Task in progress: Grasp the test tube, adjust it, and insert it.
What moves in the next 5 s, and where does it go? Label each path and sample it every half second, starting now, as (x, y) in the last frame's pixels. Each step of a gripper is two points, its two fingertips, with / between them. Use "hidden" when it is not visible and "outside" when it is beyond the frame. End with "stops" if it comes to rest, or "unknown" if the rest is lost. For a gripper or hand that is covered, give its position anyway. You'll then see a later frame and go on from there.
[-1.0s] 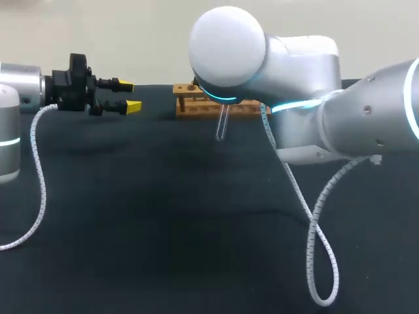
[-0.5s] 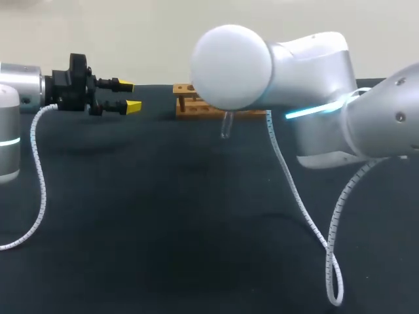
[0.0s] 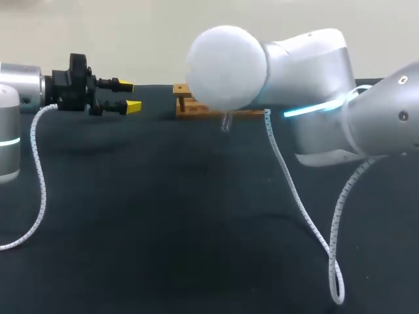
clear glass test tube: (233, 85) (242, 44) (246, 41) (247, 44) (248, 48) (249, 53) (247, 60) (245, 67) (244, 69) stops
right gripper: (228, 80)/(239, 82) (236, 44)/(247, 46) (241, 37)/(252, 39) (242, 41)/(253, 43) (244, 44)/(255, 46) (244, 50)/(255, 52) (242, 57)/(253, 59) (241, 63)/(252, 65) (238, 64)/(251, 66) (235, 64)/(251, 66) (234, 64)/(251, 67)

